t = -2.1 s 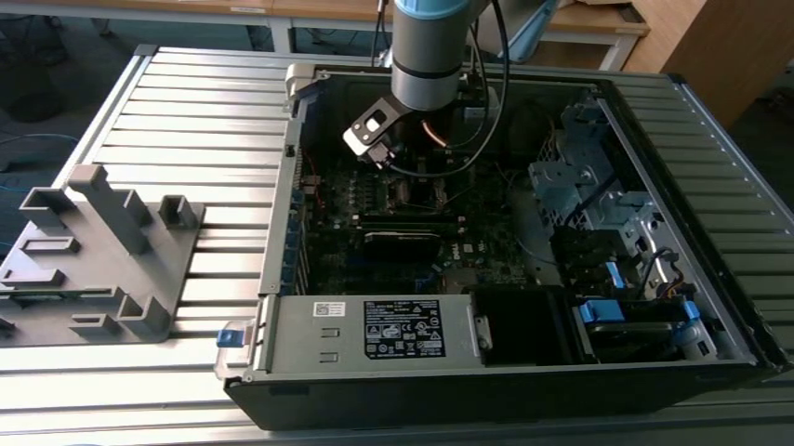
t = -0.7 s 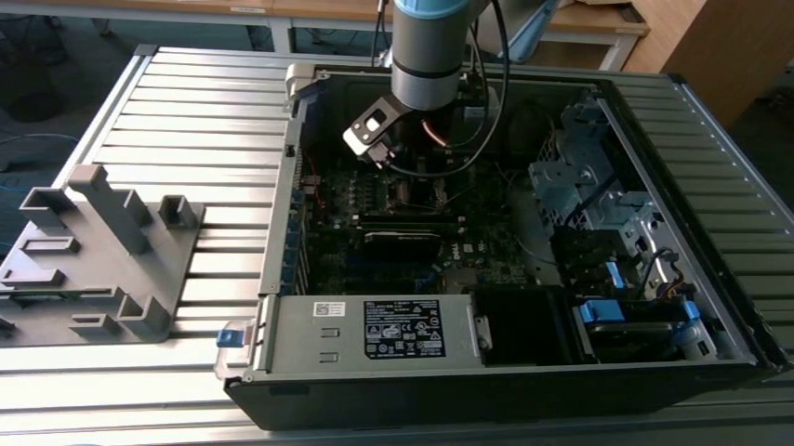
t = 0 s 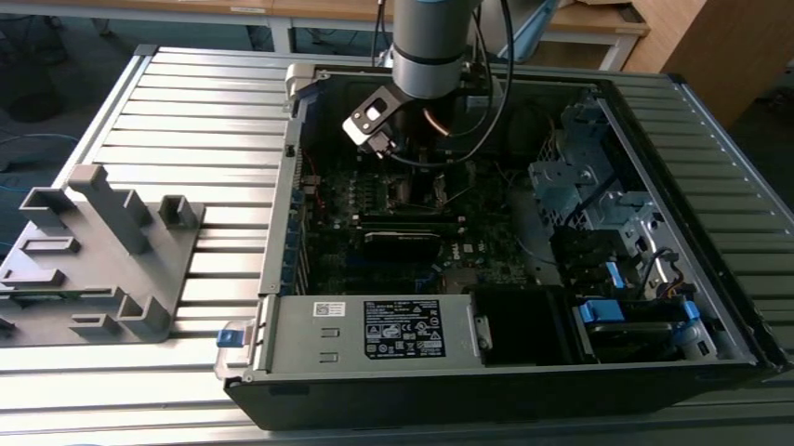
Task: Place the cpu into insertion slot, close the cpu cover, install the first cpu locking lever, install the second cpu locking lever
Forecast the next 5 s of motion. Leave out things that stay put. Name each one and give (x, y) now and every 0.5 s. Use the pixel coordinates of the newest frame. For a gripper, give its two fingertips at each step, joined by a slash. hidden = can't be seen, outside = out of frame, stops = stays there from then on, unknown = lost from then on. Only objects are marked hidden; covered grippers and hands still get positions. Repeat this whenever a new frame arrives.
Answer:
gripper: (416, 203)/(413, 176) (416, 201)/(413, 175) (416, 198)/(414, 171) (416, 197)/(414, 171) (416, 197)/(414, 171) (416, 194)/(414, 175) (416, 189)/(415, 180) stops

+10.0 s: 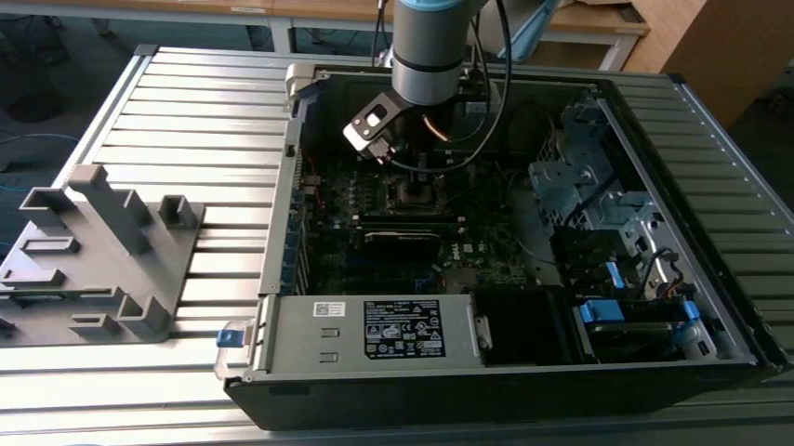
gripper: (414, 194)/(414, 194) (414, 191)/(414, 191) (415, 186)/(415, 185) (416, 181)/(416, 181) stops

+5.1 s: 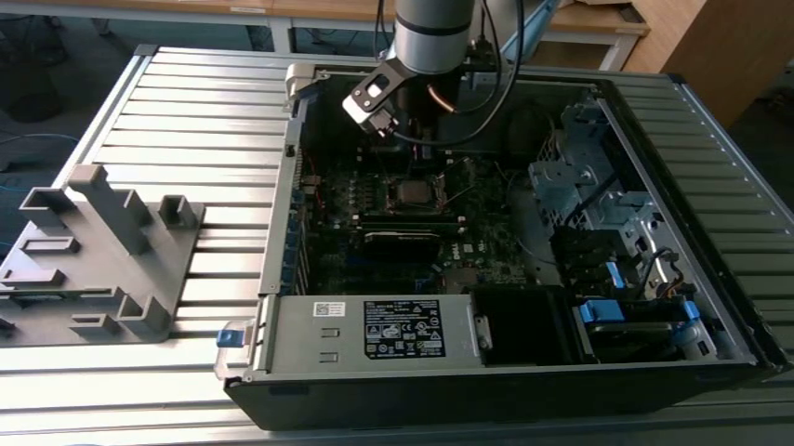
gripper: (417, 177)/(417, 177) (417, 176)/(417, 176) (417, 176)/(417, 175) (417, 174)/(417, 174) (418, 172)/(418, 172) (418, 170)/(418, 170) (418, 167)/(418, 167) (419, 164)/(419, 164) stops

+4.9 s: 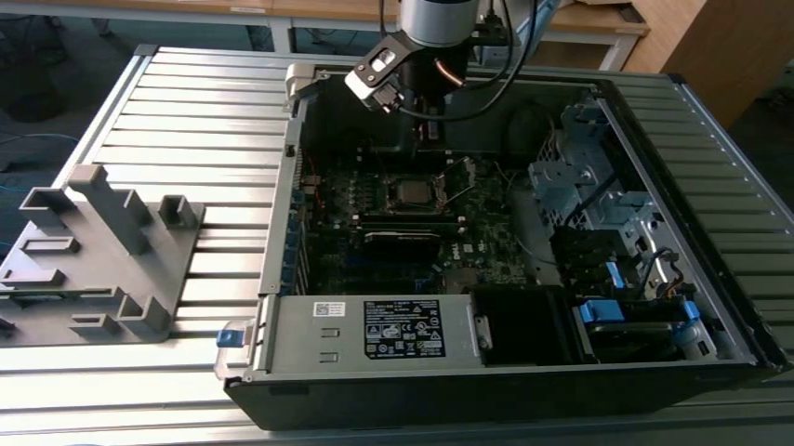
gripper: (422, 162)/(422, 162) (428, 162)/(428, 162) (433, 162)/(433, 162) (435, 162)/(435, 162) (436, 162)/(436, 162) (437, 162)/(437, 162) (438, 162)/(438, 162) (440, 162)/(440, 162) stops

